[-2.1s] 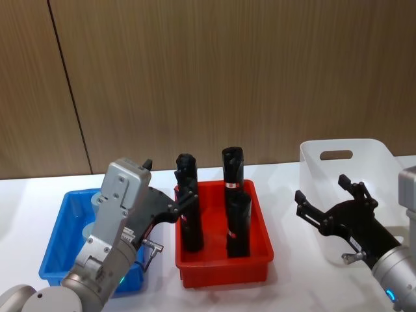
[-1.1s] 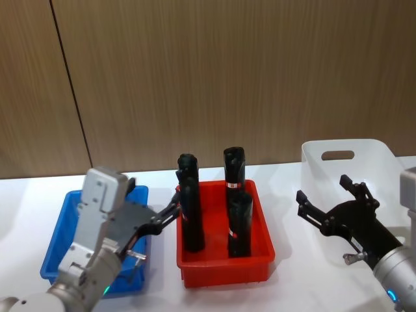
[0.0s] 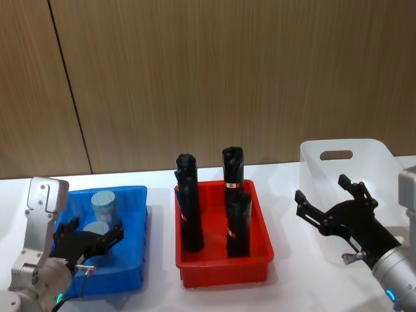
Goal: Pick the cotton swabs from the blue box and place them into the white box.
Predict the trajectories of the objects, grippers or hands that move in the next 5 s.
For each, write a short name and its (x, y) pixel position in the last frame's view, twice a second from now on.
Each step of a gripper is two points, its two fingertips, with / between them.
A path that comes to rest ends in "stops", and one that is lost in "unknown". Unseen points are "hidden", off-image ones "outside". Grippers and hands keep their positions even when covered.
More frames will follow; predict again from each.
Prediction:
cotton swab jar with blue lid: (100, 243) (100, 243) (100, 243) (101, 243) (102, 243) (101, 231) (113, 215) (135, 205) (163, 206) (187, 213) (207, 218)
robot's left gripper: (78, 224)/(118, 228) (75, 233)/(113, 235) (73, 233)/(110, 234) (80, 235)/(116, 237) (91, 237)/(117, 239) (90, 226)/(114, 230) (102, 205)/(126, 212) (127, 193)/(149, 205) (156, 193)/(174, 208) (182, 197)/(197, 216) (207, 201)/(216, 224)

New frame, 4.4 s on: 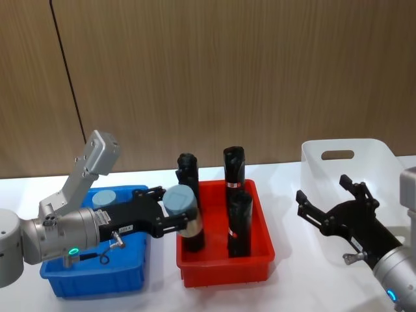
cotton swab jar with blue lid: (183, 211) (205, 218) (216, 221) (218, 221) stops
robot's left gripper: (179, 196)/(193, 215) (203, 200)/(213, 223) (215, 202)/(222, 227) (218, 202)/(224, 227) stops
robot's right gripper: (299, 192)/(341, 177) (299, 192)/(341, 177) (299, 192)/(341, 177) (295, 194)/(336, 177) (283, 203)/(320, 179) (275, 226)/(303, 192) (261, 248)/(282, 210) (243, 254)/(261, 214) (226, 253)/(243, 211) (214, 252)/(230, 211) (210, 246)/(222, 214)

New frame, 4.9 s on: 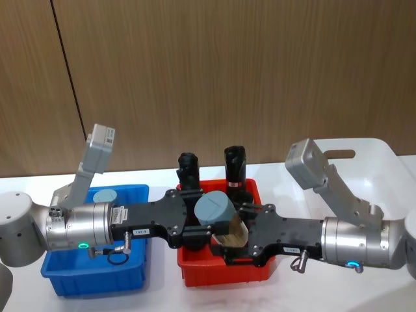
cotton swab jar with blue lid: (221, 222) (220, 220) (222, 218) (252, 200) (301, 177) (340, 162) (344, 186) (348, 209) (348, 209) (348, 209) hidden
robot's left gripper: (219, 202)/(225, 228) (219, 200)/(225, 230) (217, 196)/(225, 235) (217, 196)/(225, 235) (217, 196)/(225, 235) (217, 196)/(225, 235) (217, 196)/(225, 235) (217, 196)/(225, 235) (217, 196)/(225, 235) (217, 194)/(230, 230) (213, 190)/(233, 224)
robot's right gripper: (210, 247)/(224, 213) (210, 243)/(220, 216) (213, 239)/(224, 213) (241, 219)/(254, 196) (286, 194)/(302, 176) (326, 176)/(345, 162) (338, 178)/(358, 165) (334, 184)/(362, 166) (334, 182)/(364, 163) (323, 185)/(354, 166) (310, 189)/(343, 170)

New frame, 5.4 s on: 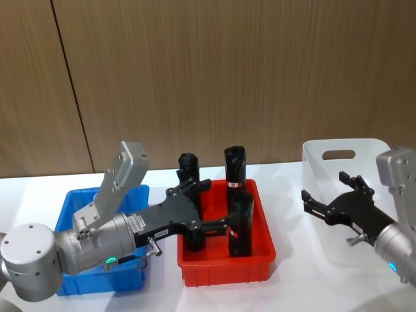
robot's left gripper: (208, 186)/(232, 218) (199, 181)/(228, 211) (186, 176)/(220, 203) (171, 171)/(209, 194) (154, 167)/(196, 187) (150, 166)/(192, 185) stops
robot's right gripper: (302, 191)/(338, 173) (298, 192)/(338, 176) (299, 192)/(341, 177) (299, 192)/(341, 177) (299, 192)/(341, 177) (299, 192)/(340, 177) (291, 196)/(331, 180) (274, 202)/(309, 183) (252, 209)/(283, 189) (236, 215)/(265, 195) (227, 214)/(255, 194)

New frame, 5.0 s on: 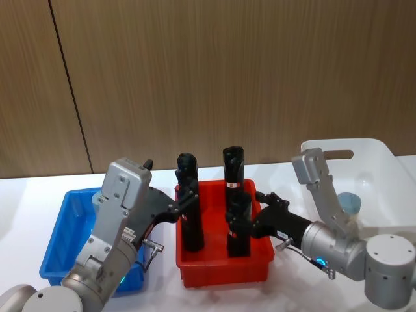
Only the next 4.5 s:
black roll of bags: (239, 224) (240, 224) (246, 205) (253, 186) (267, 162) (313, 126) (349, 123) (358, 146) (368, 169) (373, 183)
robot's right gripper: (227, 214)/(255, 194) (223, 212)/(248, 195) (224, 207)/(239, 196) (230, 183)/(243, 174) (262, 132)/(276, 125) (310, 96)/(325, 91) (346, 94)/(361, 90) (356, 111)/(371, 107) (348, 120)/(377, 113) (341, 121)/(377, 112)

